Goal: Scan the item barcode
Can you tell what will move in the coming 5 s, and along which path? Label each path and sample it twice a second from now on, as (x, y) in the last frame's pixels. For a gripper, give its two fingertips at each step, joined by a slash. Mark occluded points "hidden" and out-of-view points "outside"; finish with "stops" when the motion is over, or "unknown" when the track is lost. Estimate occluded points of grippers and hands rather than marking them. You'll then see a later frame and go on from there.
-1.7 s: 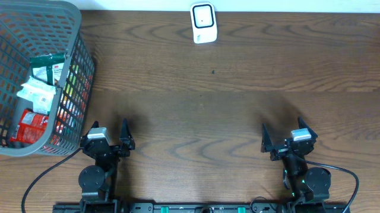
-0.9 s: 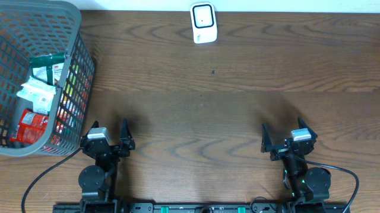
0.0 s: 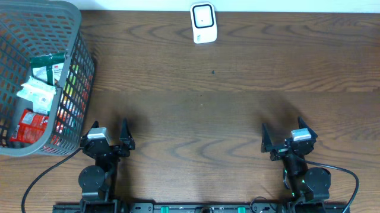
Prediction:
robot's left gripper: (98, 122)/(125, 120) (98, 122)/(125, 120) (98, 122)/(125, 120) (107, 121)/(133, 122) (98, 115)/(128, 117) (86, 89)/(120, 90) (46, 48)/(84, 45) outside/(20, 38) (12, 59)/(42, 49) (32, 70)/(59, 62) (45, 73)/(68, 66)

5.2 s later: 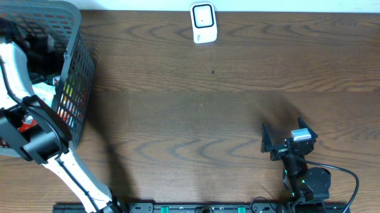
green juice carton: (70, 86) (70, 86) (70, 86) (53, 72) (37, 57) (64, 52) (123, 62) (177, 89) (208, 105) stops
robot's left gripper: (54, 78)/(75, 71) (62, 86)/(80, 80) (70, 86)/(79, 83) (68, 82)/(75, 79) (39, 61)/(48, 58) (14, 39)/(26, 34) (136, 62)/(146, 62) (197, 95)/(205, 96) (200, 98)/(219, 102) (200, 90)/(220, 94) (107, 37)/(133, 30)

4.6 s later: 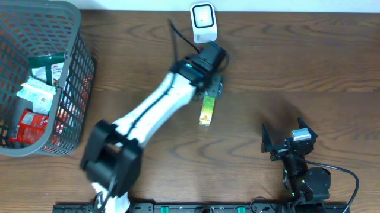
robot's left gripper: (194, 82)/(215, 86) (77, 40)/(103, 29) (16, 82)/(42, 59) (33, 93)/(50, 67) (47, 105)/(57, 81) (58, 117)/(62, 93) (65, 121)/(67, 99) (65, 116)/(66, 101) (66, 117)/(67, 103) (68, 118)/(69, 109) (60, 111)/(61, 104)

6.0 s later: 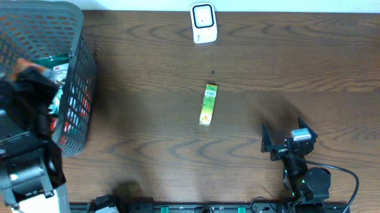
small orange and white pack: (27, 69) (126, 86) (171, 91) (179, 88) (196, 93) (216, 101) (225, 106) (228, 108) stops
robot's left gripper: (34, 76)/(38, 68) (135, 79)/(143, 76) (170, 96)/(177, 95) (173, 91)/(181, 91) (204, 88)/(212, 88) (219, 99)/(226, 100) (221, 102)/(228, 103) (225, 104)/(232, 105) (219, 104)/(236, 107) (224, 95)/(242, 98) (196, 82)/(203, 83)

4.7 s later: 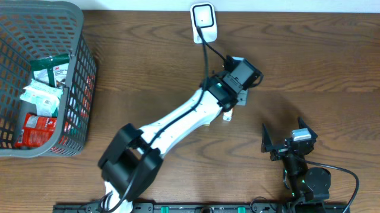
robot's left gripper: (222, 87)/(240, 90) (184, 83)/(186, 83) (187, 99)/(188, 99) (197, 110)/(198, 110) (201, 111)/(202, 111) (202, 106)/(202, 106) (202, 106)/(203, 106) (205, 107)/(206, 107) (194, 102)/(197, 102) (115, 34)/(132, 28) (13, 68)/(27, 50)

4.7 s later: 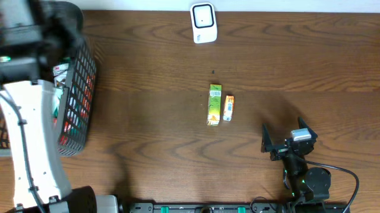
robot's left gripper: (58, 42)/(74, 31) (5, 81)/(19, 59) (18, 100)/(34, 77) (22, 106)/(41, 82) (29, 108)/(48, 86) (33, 108)/(52, 88) (38, 109)/(56, 91) (42, 104)/(52, 94) (33, 93)/(38, 87) (7, 87)/(20, 68) (35, 109)/(49, 87)

